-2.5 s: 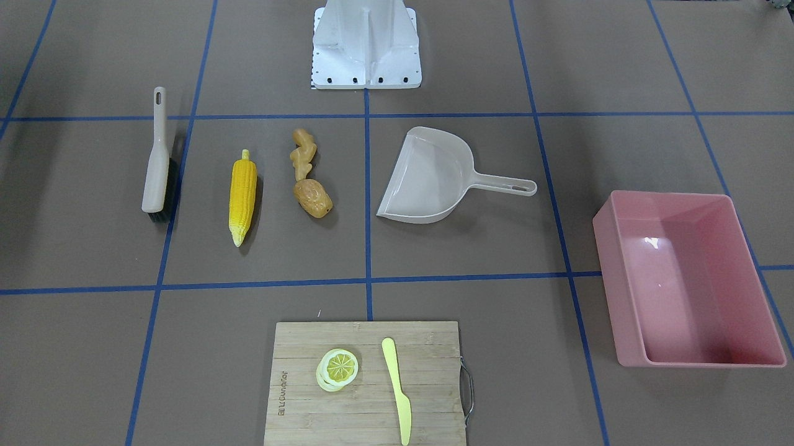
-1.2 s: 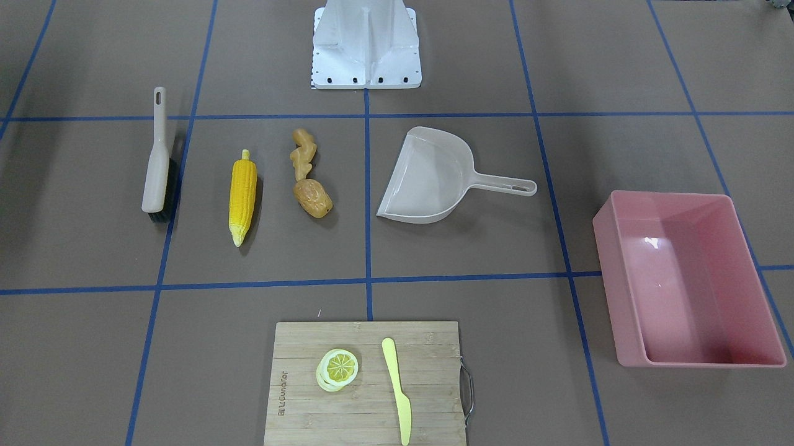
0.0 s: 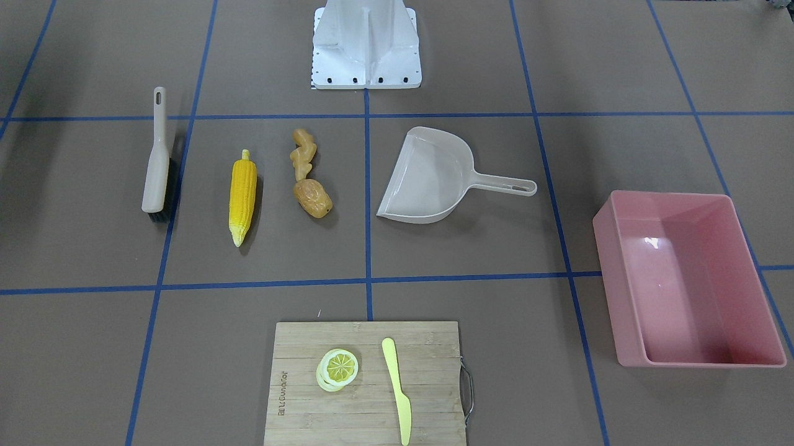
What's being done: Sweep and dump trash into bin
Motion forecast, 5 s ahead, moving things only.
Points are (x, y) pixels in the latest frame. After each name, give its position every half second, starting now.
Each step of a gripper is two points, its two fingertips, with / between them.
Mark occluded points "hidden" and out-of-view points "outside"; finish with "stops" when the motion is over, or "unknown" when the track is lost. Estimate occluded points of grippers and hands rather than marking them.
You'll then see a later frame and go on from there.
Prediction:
robot's left gripper: outside outside outside outside outside/(747, 126) (703, 141)/(643, 115) (597, 143)/(564, 106) (521, 163)/(510, 126) (500, 183)/(499, 147) (502, 197)/(501, 162) (501, 207)/(500, 173)
robot's right gripper: outside outside (104, 110)/(58, 109) (164, 97)/(119, 97) (187, 102)/(143, 104) (183, 111)/(141, 111) (178, 113)/(147, 111) (176, 113)/(148, 111) (183, 119)/(156, 117) (176, 120)/(157, 119) (168, 119)/(156, 118)

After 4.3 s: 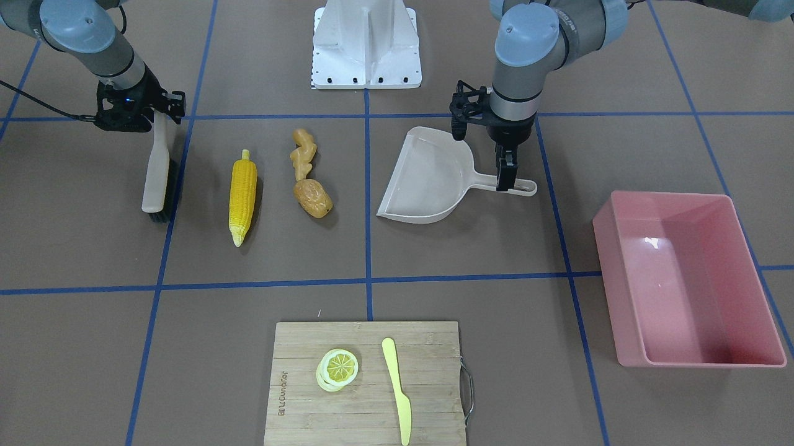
white brush with black bristles: (158, 171) (150, 171) (142, 171) (140, 168) (145, 164) (195, 159) (213, 165) (218, 175) (195, 176) (177, 178) (177, 181)
yellow corn cob: (242, 198) (242, 198) (242, 198) (242, 198) (242, 198) (242, 198) (243, 198) (243, 198) (227, 198) (216, 199) (216, 200)
white dustpan: (438, 177) (438, 177) (438, 177) (435, 182) (430, 188) (418, 193) (407, 197) (398, 199) (390, 199) (382, 188) (384, 185)
robot's left gripper: (501, 191)/(501, 155) (501, 205)/(500, 170) (502, 208)/(501, 175) (500, 197)/(500, 184) (494, 195)/(493, 182) (482, 199)/(481, 186) (468, 206)/(468, 193) (461, 206)/(462, 193) (453, 206)/(453, 193) (443, 198)/(444, 185) (446, 198)/(447, 184)
robot's right gripper: (182, 120)/(157, 119) (170, 119)/(157, 118) (167, 117)/(155, 117) (164, 106)/(152, 106) (172, 104)/(159, 105) (218, 101)/(205, 102) (234, 110)/(222, 111) (234, 120)/(223, 121) (214, 119)/(203, 120) (193, 119)/(182, 122) (182, 128)/(172, 131)

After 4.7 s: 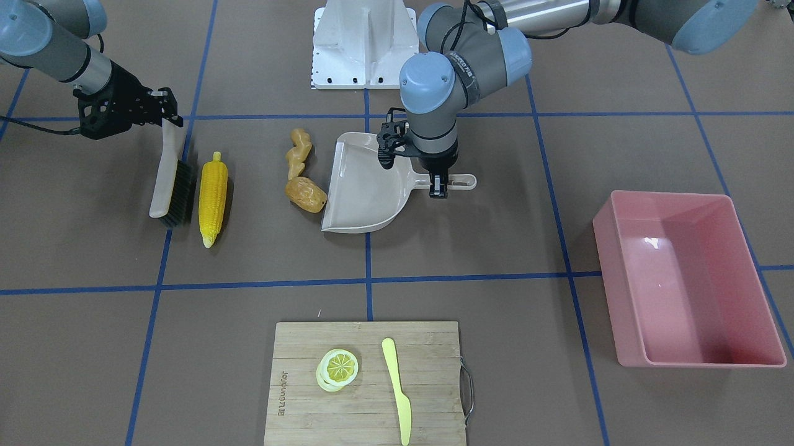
white brush with black bristles: (170, 178) (182, 182) (194, 186) (214, 190) (245, 189) (281, 181) (299, 173) (296, 163) (293, 154) (282, 127) (270, 100)
yellow corn cob: (212, 199) (219, 200) (226, 201) (244, 204) (279, 205) (326, 203) (352, 204) (358, 207) (363, 211) stops
brown potato: (305, 195) (306, 195) (307, 195) (308, 195) (327, 196) (374, 200) (397, 206) (392, 214) (387, 222) (390, 221) (394, 221)
white dustpan: (378, 183) (388, 187) (398, 190) (400, 194) (394, 195) (390, 195) (389, 195) (389, 195) (390, 195) stops
robot's left gripper: (442, 197)/(443, 184) (455, 201)/(456, 187) (468, 199)/(468, 185) (465, 199)/(465, 185) (459, 202)/(458, 188) (454, 201)/(453, 187) (454, 201)/(454, 187) (454, 201)/(454, 187) (456, 201)/(455, 187) (461, 197)/(460, 183) (463, 196)/(462, 182)
robot's right gripper: (184, 124)/(174, 126) (187, 129)/(178, 132) (210, 135)/(201, 137) (235, 137)/(226, 140) (267, 134)/(257, 136) (296, 127)/(286, 129) (330, 120)/(319, 122) (336, 117)/(326, 119) (313, 96)/(301, 97) (292, 70)/(281, 69) (303, 48)/(293, 45)

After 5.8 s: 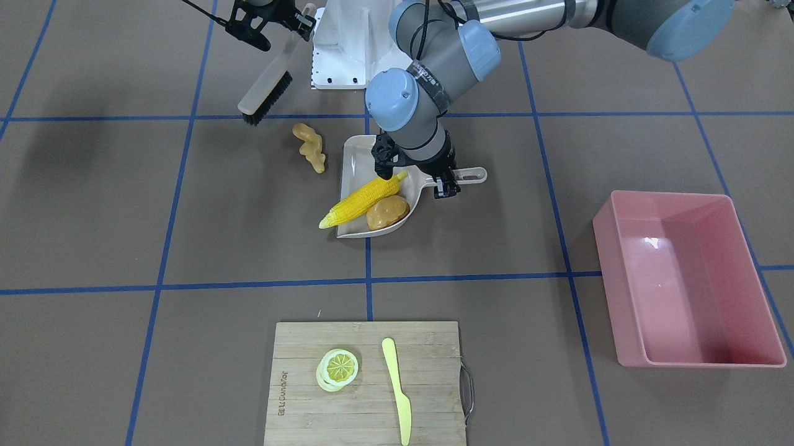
white brush with black bristles: (269, 83) (280, 89) (292, 95) (297, 103) (301, 110) (305, 119) (313, 127) (322, 135) (336, 136) (350, 135) (365, 134)
tan ginger root: (310, 146) (310, 146) (310, 146) (312, 148) (315, 150) (321, 155) (327, 158) (333, 159) (343, 163) (354, 168) (366, 172)
robot's right gripper: (310, 38)/(300, 33) (317, 40)/(307, 36) (332, 50)/(322, 45) (335, 61)/(326, 57) (338, 66)/(328, 62) (341, 73)/(332, 70) (344, 83)/(334, 80) (356, 92)/(346, 90) (370, 96)/(360, 93) (386, 94)/(376, 91) (403, 92)/(392, 90)

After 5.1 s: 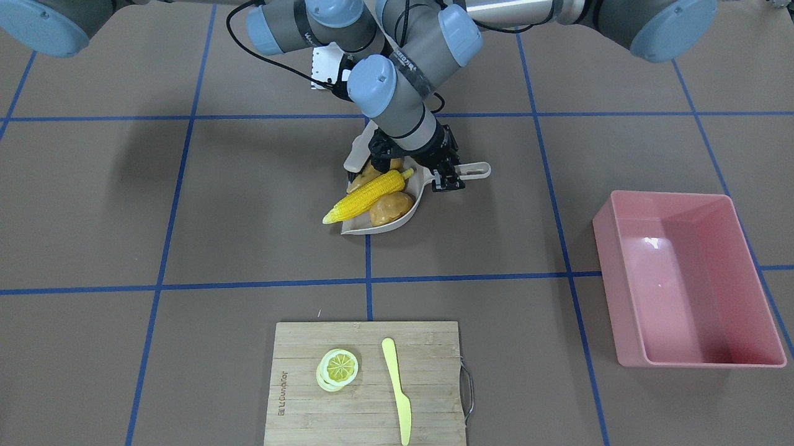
white brush with black bristles: (368, 134) (353, 129) (329, 132) (289, 148) (249, 164) (172, 182) (127, 199) (121, 215) (120, 224) (125, 226) (135, 225)
yellow corn cob: (367, 197) (363, 197) (358, 198) (349, 200) (340, 203) (334, 205) (353, 217) (400, 237) (456, 265) (539, 278) (647, 261)
tan ginger root: (368, 173) (363, 173) (356, 174) (350, 175) (343, 176) (339, 177) (354, 187) (389, 206) (431, 233) (500, 245) (598, 226)
brown potato: (391, 208) (386, 210) (381, 211) (373, 214) (366, 216) (362, 219) (385, 230) (437, 251) (499, 273) (582, 277) (684, 255)
white dustpan: (393, 182) (390, 184) (384, 185) (376, 187) (368, 189) (363, 193) (378, 205) (416, 226) (463, 254) (538, 265) (638, 246)
robot's left gripper: (461, 188)/(462, 174) (459, 192)/(459, 178) (454, 198)/(455, 184) (448, 202)/(448, 189) (437, 206)/(438, 193) (430, 207)/(430, 194) (445, 214)/(443, 201) (497, 224)/(491, 210) (541, 228)/(530, 213) (610, 230)/(592, 216) (711, 211)/(689, 198)
robot's right gripper: (404, 92)/(394, 89) (395, 87)/(385, 84) (372, 78)/(361, 75) (341, 89)/(330, 85) (290, 103)/(277, 102) (202, 120)/(188, 120) (137, 131)/(123, 132) (143, 151)/(129, 151) (143, 160)/(130, 159) (150, 163)/(137, 162) (159, 159)/(146, 159)

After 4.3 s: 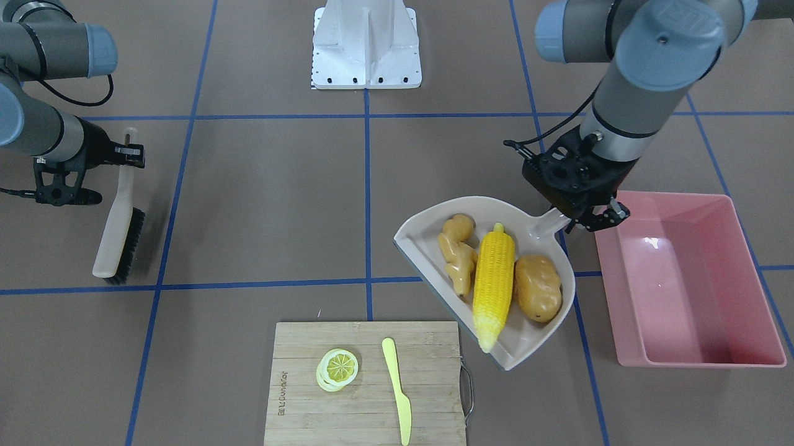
white brush with black bristles: (120, 227) (131, 225) (141, 224) stops
yellow corn cob: (493, 285) (600, 268) (708, 251) hidden hidden hidden hidden (685, 223) (682, 234) (679, 247) (676, 259)
tan ginger root: (458, 253) (556, 234) (653, 216) (717, 196) (748, 174) (754, 166) (701, 192) (648, 217) (632, 224) (625, 226) (619, 228)
brown potato: (537, 287) (639, 265) (742, 242) hidden hidden hidden hidden (751, 250) (737, 256) (720, 262) (705, 269)
white dustpan: (495, 273) (594, 254) (693, 236) (753, 214) (774, 189) (784, 177) (767, 196) (750, 216) (760, 206) (776, 189) (792, 173)
robot's left gripper: (571, 230)/(555, 216) (669, 220)/(647, 207) (764, 193)/(742, 179) outside outside outside outside outside outside outside outside
robot's right gripper: (145, 163)/(132, 162) (154, 160)/(141, 160) (163, 160)/(151, 160) (171, 164)/(159, 164) (170, 165)/(157, 165) (163, 167)/(151, 167) (163, 168)/(151, 168) (168, 169)/(139, 169) (149, 179)/(105, 176) (69, 195)/(17, 197) outside

